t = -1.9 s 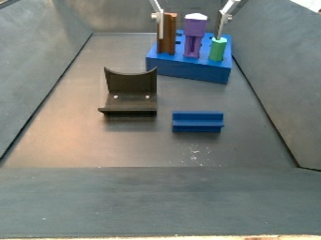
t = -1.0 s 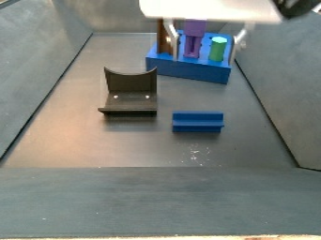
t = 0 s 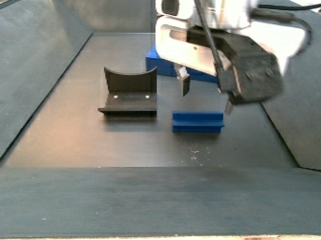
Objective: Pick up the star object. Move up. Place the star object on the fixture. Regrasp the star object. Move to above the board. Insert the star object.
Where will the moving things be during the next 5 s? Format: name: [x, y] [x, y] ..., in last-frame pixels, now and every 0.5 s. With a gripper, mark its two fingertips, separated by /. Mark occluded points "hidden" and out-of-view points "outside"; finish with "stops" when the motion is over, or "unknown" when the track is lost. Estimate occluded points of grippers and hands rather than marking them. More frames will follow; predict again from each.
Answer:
blue star peg: [198, 122] [198, 122] [198, 122] [198, 122] [198, 123] [197, 124] [196, 124] [194, 119] [196, 105] [199, 88] [205, 63]
gripper: [187, 96]/[226, 112] [192, 102]/[223, 123] [196, 107]/[215, 132] [200, 109]/[212, 136] [202, 114]/[210, 142] [201, 120]/[204, 132] [203, 121]/[207, 134] [202, 115]/[206, 127] [205, 100]/[209, 113] [207, 85]/[212, 98] [212, 64]/[218, 76]

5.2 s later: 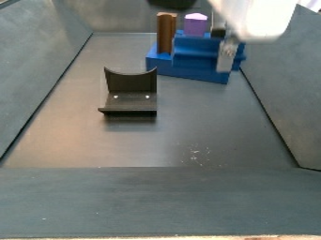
blue star peg: [208, 53] [187, 44] [160, 43] [140, 39] [126, 29] [124, 26] [127, 26] [129, 32] [130, 63] [129, 82] [128, 85]
gripper: [215, 54]/[221, 66] [186, 45]/[195, 54] [159, 44]/[171, 50] [139, 45]/[154, 50] [119, 25]/[138, 30] [117, 22]/[137, 26] [119, 21]/[138, 22] [121, 31]/[140, 31] [122, 62]/[139, 61] [121, 79]/[137, 79] [110, 76]/[146, 76]

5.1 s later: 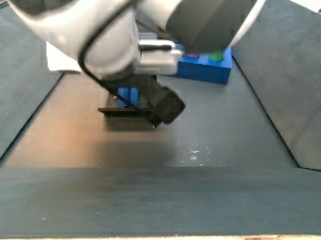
gripper: [109, 72]/[145, 72] [104, 49]/[144, 49] [102, 16]/[144, 14] [105, 8]/[146, 5] [105, 10]/[147, 6] [104, 11]/[147, 7] [104, 9]/[149, 6] [104, 6]/[149, 4] [105, 12]/[150, 9] [111, 45]/[152, 42] [114, 69]/[151, 67]

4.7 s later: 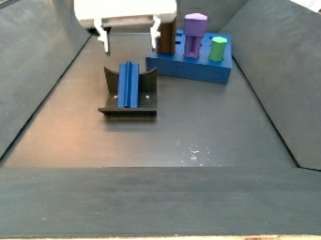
blue star peg: [128, 85] [128, 85] [130, 84] [130, 79] [130, 53] hidden hidden hidden hidden hidden hidden
gripper: [113, 56]/[152, 53] [114, 76]/[151, 74] [113, 81]/[149, 79] [123, 73]/[140, 72] [122, 46]/[140, 45] [119, 13]/[139, 12] outside outside outside outside outside

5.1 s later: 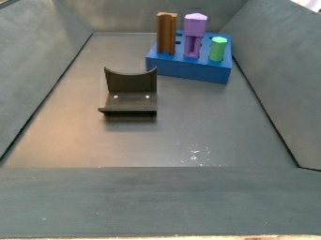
blue star peg: hidden hidden hidden hidden [210, 5] [214, 16] [216, 21] [219, 26] [220, 29] stops
gripper: outside outside outside outside outside [206, 7]/[220, 8] [209, 20]/[222, 22] [213, 22]/[225, 24] [216, 22]/[228, 25] [217, 21]/[229, 25] [219, 22]/[229, 26]

